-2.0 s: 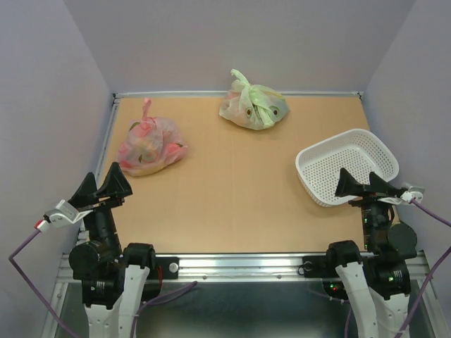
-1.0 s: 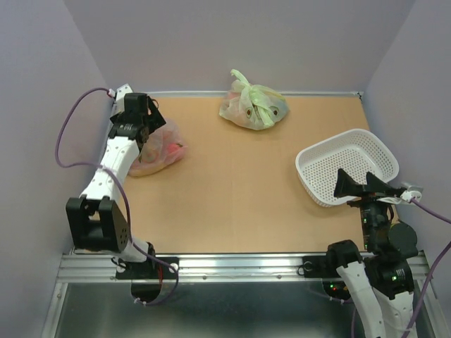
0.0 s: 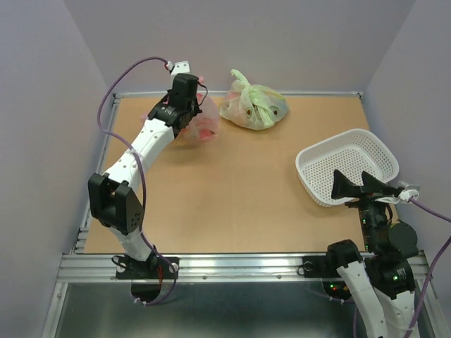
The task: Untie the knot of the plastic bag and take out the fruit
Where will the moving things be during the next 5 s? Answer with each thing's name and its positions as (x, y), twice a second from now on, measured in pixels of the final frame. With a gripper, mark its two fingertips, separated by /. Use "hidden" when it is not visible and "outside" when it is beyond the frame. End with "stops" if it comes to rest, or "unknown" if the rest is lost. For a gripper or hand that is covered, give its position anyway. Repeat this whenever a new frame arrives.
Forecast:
pink plastic bag: (188, 118) (225, 180) (231, 200) (228, 201) (231, 204) (233, 204) (231, 205) (231, 198) (224, 164) (210, 171) (211, 168)
robot's left gripper: (189, 106)/(189, 106) (217, 184)/(217, 184) (230, 208)/(230, 208) (228, 210)/(228, 210) (202, 202)/(215, 195) (211, 182)/(233, 174) (218, 180)/(237, 173) (218, 175)/(218, 175) (179, 125)/(179, 125) (188, 131)/(188, 131) (185, 129)/(185, 129)
robot's right gripper: (334, 169)/(359, 169) (298, 169)/(318, 163) (258, 186)/(274, 179) (237, 188)/(239, 187) (257, 200)/(257, 200) (253, 194)/(253, 194) (251, 192)/(251, 192) (258, 191)/(258, 191) (274, 185)/(274, 185) (228, 179)/(249, 164) (230, 152)/(253, 145)

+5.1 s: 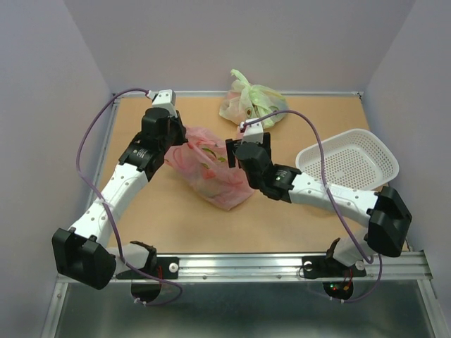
pink plastic bag: (211, 168) (211, 167) (211, 167) (209, 167) (207, 172) (205, 177) (204, 177) (201, 176) (199, 176) (205, 172) (212, 167)
red round fruit: hidden hidden hidden hidden hidden (221, 186) (219, 185) (216, 182) (215, 182) (219, 178) (226, 173)
yellow banana-like fruit: hidden hidden hidden hidden hidden hidden hidden (204, 178) (200, 176) (202, 173) (206, 168)
robot's left gripper: (184, 129)/(184, 129) (183, 128)/(183, 128) (183, 128)/(183, 128) (168, 127)/(168, 127) (151, 142)/(162, 132) (169, 170)/(186, 160) (196, 187)/(206, 181) (186, 186)/(186, 186) (186, 192)/(186, 192) (182, 191)/(182, 191) (181, 183)/(181, 183)
robot's right gripper: (234, 148)/(257, 144) (228, 147)/(252, 143) (223, 131)/(249, 128) (251, 149)/(251, 149) (254, 148)/(254, 148) (238, 191)/(238, 191) (234, 200)/(234, 200) (236, 198)/(252, 187) (203, 166)/(224, 149) (243, 145)/(252, 142) (240, 133)/(258, 129)

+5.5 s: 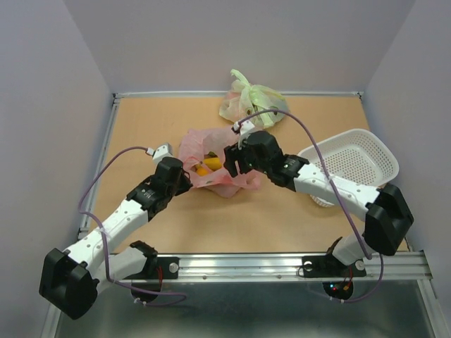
pink plastic bag: (220, 161) (223, 166) (224, 171) (223, 175) (222, 175) (219, 173) (223, 174) (226, 176) (225, 176) (224, 173) (223, 173)
red round fruit: (232, 168) (235, 171) (239, 174) (241, 175) hidden (233, 177) (234, 176) (236, 176) (236, 179) (233, 177) (233, 176)
yellow-green mango: (204, 172) (214, 176) hidden hidden hidden (216, 182) stops
green apple: hidden (240, 155) hidden hidden hidden (227, 161) (229, 159) (230, 158) (229, 161) stops
yellow banana-like fruit: (211, 164) (215, 165) hidden hidden hidden (214, 172) stops
robot's left gripper: (189, 180)/(189, 180) (183, 182)/(197, 177) (184, 151)/(209, 151) (210, 164)/(236, 166) (200, 161)/(218, 161) (191, 131)/(195, 131) (210, 148)/(210, 148) (211, 145)/(211, 145) (209, 142)/(209, 142) (207, 140)/(207, 140) (205, 139)/(205, 139)
robot's right gripper: (225, 164)/(239, 156) (248, 205)/(254, 203) (249, 206)/(255, 203) (250, 206)/(257, 203) (254, 208)/(261, 205) (253, 206)/(260, 204) (249, 193)/(263, 187) (233, 180)/(251, 170) (226, 181)/(244, 169) (221, 174)/(240, 163) (223, 177)/(240, 167)

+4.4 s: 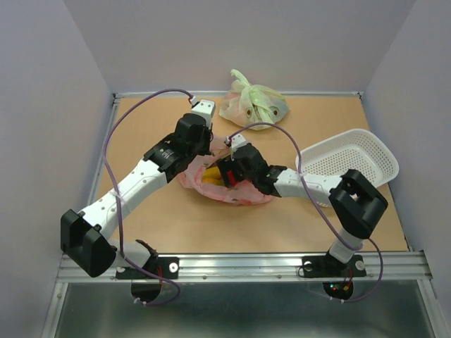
pink plastic bag: (224, 173) (223, 173) (225, 170) (225, 170) (225, 170) (225, 170) (221, 174) (216, 182) stops
red round fruit: (233, 177) (233, 178) (234, 160) (296, 146) hidden (321, 168) stops
yellow-green mango: (214, 182) (214, 183) (214, 184) (214, 184) (214, 184) (213, 184) (210, 186) (206, 188) (203, 189) (205, 186) (211, 180)
robot's left gripper: (207, 140)/(207, 140) (206, 140)/(206, 140) (200, 137)/(200, 137) (199, 137)/(199, 137) (199, 137)/(199, 137) (199, 138)/(199, 138) (198, 150)/(198, 150) stops
robot's right gripper: (222, 173)/(240, 162) (223, 177)/(239, 167) (225, 163)/(242, 151) (285, 138)/(309, 137) (323, 152)/(345, 164) (301, 144)/(323, 149) (237, 179)/(248, 173) (213, 224)/(221, 214) (207, 199)/(218, 186) (202, 204)/(213, 186) (205, 196)/(212, 185)

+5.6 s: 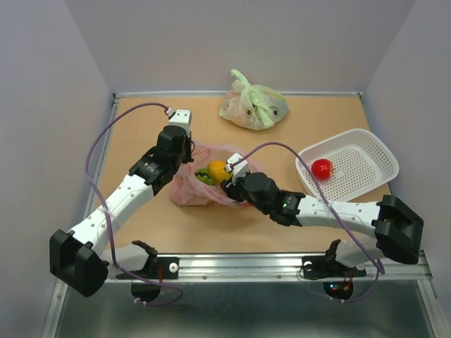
pink plastic bag: (214, 176) (219, 189) (221, 191) (220, 195) (222, 204) (220, 201) (219, 200) (220, 195) (219, 190) stops
yellow-green mango: (219, 172) (222, 195) (229, 194) (229, 194) (231, 202) (230, 204) (228, 204) (225, 195) (224, 186) (227, 181) (250, 173)
green apple: hidden (229, 173) (229, 176) (230, 179) (232, 183) (231, 182) (230, 183) (220, 194) (218, 199) (220, 196) (220, 186)
yellow banana-like fruit: hidden (209, 190) (208, 196) (209, 198) (214, 200) (211, 201) (209, 202) (206, 197) (204, 194) stops
robot's left gripper: (187, 147)/(187, 147) (203, 168)/(203, 168) (202, 177)/(202, 177) (198, 174)/(198, 174) (197, 175)/(197, 175) (197, 175)/(197, 175) (197, 175)/(197, 175) (196, 174)/(196, 174) (195, 164)/(195, 164) (192, 163)/(192, 163) (192, 156)/(192, 156)
robot's right gripper: (221, 186)/(232, 176) (216, 216)/(233, 203) (214, 207)/(232, 191) (215, 219)/(232, 202) (217, 229)/(234, 211) (216, 210)/(236, 195) (218, 199)/(240, 196) (214, 186)/(231, 188) (214, 184)/(231, 186) (218, 178)/(235, 177) (237, 157)/(256, 153)

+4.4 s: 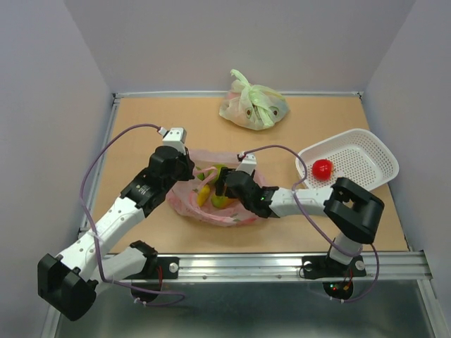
pink plastic bag: (216, 188) (219, 188) (221, 187) (221, 187) (221, 187) (220, 188) (218, 193) (216, 199) (216, 201) stops
yellow-green mango: (225, 181) (235, 182) (293, 146) (343, 151) (366, 166) (374, 169) stops
green apple: (221, 199) (220, 186) (221, 187) (221, 187) (221, 187) (221, 187) (221, 187) (222, 188) (221, 189) (219, 190) hidden
robot's left gripper: (193, 163)/(193, 163) (191, 160)/(191, 160) (191, 152)/(191, 152) (190, 153)/(190, 153) (190, 154)/(190, 154) (191, 158)/(191, 158) (188, 173)/(188, 173) (189, 175)/(189, 175) (190, 175)/(190, 175) (193, 176)/(193, 176) (194, 176)/(194, 176)
robot's right gripper: (216, 182)/(234, 183) (227, 165)/(245, 161) (298, 126)/(318, 132) (350, 137)/(367, 151) (333, 128)/(355, 141) (237, 174)/(251, 166) (207, 239)/(218, 225) (203, 228)/(216, 213) (213, 192)/(230, 180) (206, 192)/(224, 178) (208, 184)/(224, 173)

